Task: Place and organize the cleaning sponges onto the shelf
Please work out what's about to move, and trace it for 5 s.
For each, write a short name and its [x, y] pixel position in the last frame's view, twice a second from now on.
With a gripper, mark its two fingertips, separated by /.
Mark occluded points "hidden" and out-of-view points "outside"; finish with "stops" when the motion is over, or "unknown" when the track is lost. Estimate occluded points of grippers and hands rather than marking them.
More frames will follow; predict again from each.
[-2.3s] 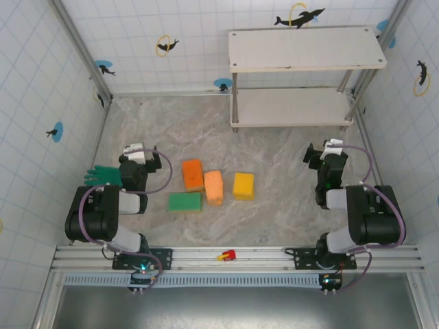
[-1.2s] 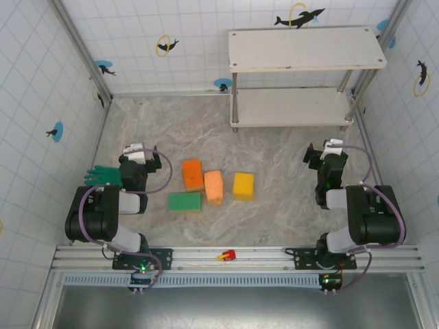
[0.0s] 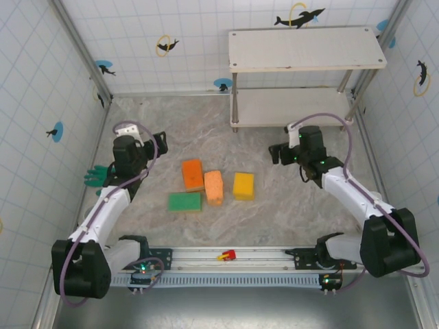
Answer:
yellow sponge: [244, 185] [244, 185] [244, 185] [244, 185] [244, 185] [244, 185] [244, 185] [247, 182] [254, 176] [262, 169] [271, 158]
yellow sponge: [244, 189] [244, 189] [244, 189] [244, 189] [244, 189] [244, 189] [244, 189] [247, 187] [252, 182] [257, 178] [257, 178]
robot's left gripper: [143, 141]/[164, 134] [159, 147]/[175, 137] [162, 146]/[178, 137] [161, 148]/[178, 139] [163, 150]/[180, 141] stops
robot's right gripper: [270, 148]/[292, 143] [246, 174]/[267, 166] [232, 175]/[255, 169] [229, 184]/[253, 178] [232, 184]/[256, 179] [233, 186]/[256, 182] [234, 187]/[253, 183] [238, 185]/[253, 181] [245, 179]/[260, 175] [258, 169]/[272, 166] [264, 159]/[279, 155]

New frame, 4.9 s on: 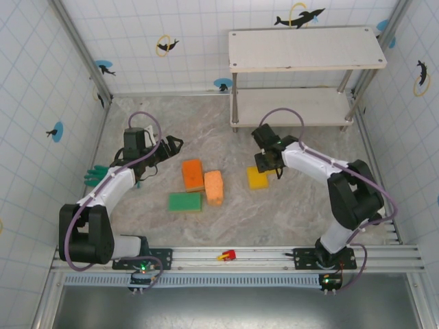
yellow sponge: [268, 163] [283, 147] [289, 148] [300, 145] [319, 132] [327, 119] [329, 112] stops
robot's right gripper: [261, 165]/[276, 161] [279, 143]/[295, 141] [282, 155]/[298, 154] [293, 150]/[308, 150] [315, 133]/[331, 134] [322, 120]/[338, 119] [323, 116]/[339, 115] [323, 108]/[339, 106] [323, 108]/[338, 106] [322, 110]/[338, 107] [319, 111]/[335, 108]

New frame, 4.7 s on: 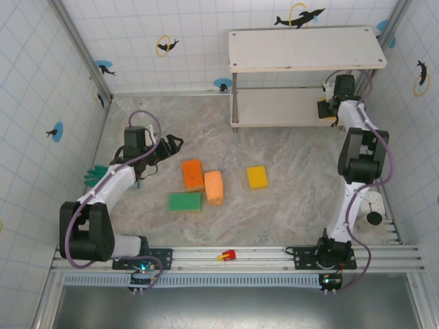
robot's right gripper: [321, 111]/[336, 108] [319, 112]/[336, 109] [318, 113]/[336, 109] [319, 114]/[338, 109] [319, 114]/[341, 110] [312, 119]/[335, 115] [266, 150]/[288, 145] [250, 172]/[273, 168] [247, 176]/[270, 173] [246, 180]/[269, 177] [247, 184]/[269, 180]

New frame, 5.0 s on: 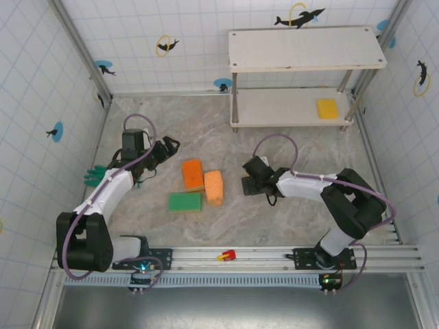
yellow sponge: [257, 178] [256, 177] [256, 177] [269, 160] [291, 131] [298, 122] [305, 114] [308, 109] stops
robot's right gripper: [247, 184]/[269, 180] [249, 184]/[267, 180] [250, 183]/[264, 180] [256, 175]/[270, 171] [283, 137]/[299, 135] [297, 121]/[313, 121] [301, 115]/[316, 115] [299, 111]/[313, 111] [298, 111]/[313, 110] [299, 112]/[314, 111] [298, 114]/[313, 114]

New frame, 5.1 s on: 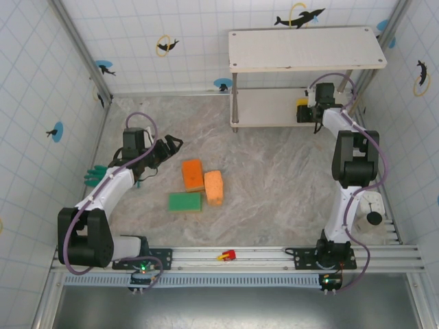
robot's right gripper: [298, 114]/[313, 114] [297, 114]/[313, 114] [296, 113]/[313, 114] [296, 113]/[313, 114] [296, 114]/[314, 115] [299, 120]/[318, 120] [288, 123]/[310, 123] [252, 150]/[274, 146] [226, 176]/[248, 170] [207, 187]/[230, 178] [205, 195]/[227, 184]

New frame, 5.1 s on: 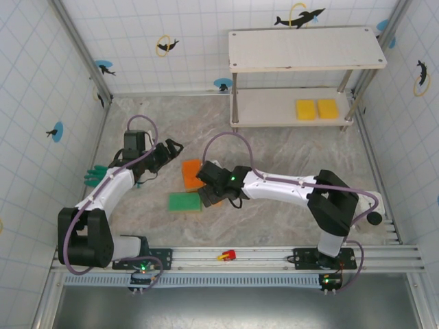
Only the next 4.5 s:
light orange sponge: [213, 186] [213, 186] [212, 186] [214, 182] [219, 178] [229, 172] [241, 160] [257, 142] [272, 123] [279, 110]
robot's right gripper: [205, 195]/[226, 184] [206, 197]/[226, 186] [209, 196]/[224, 188] [213, 192]/[225, 186] [216, 188]/[228, 183] [226, 181]/[238, 176] [240, 171]/[252, 167] [259, 156]/[271, 154] [271, 134]/[283, 132] [275, 120]/[287, 119]

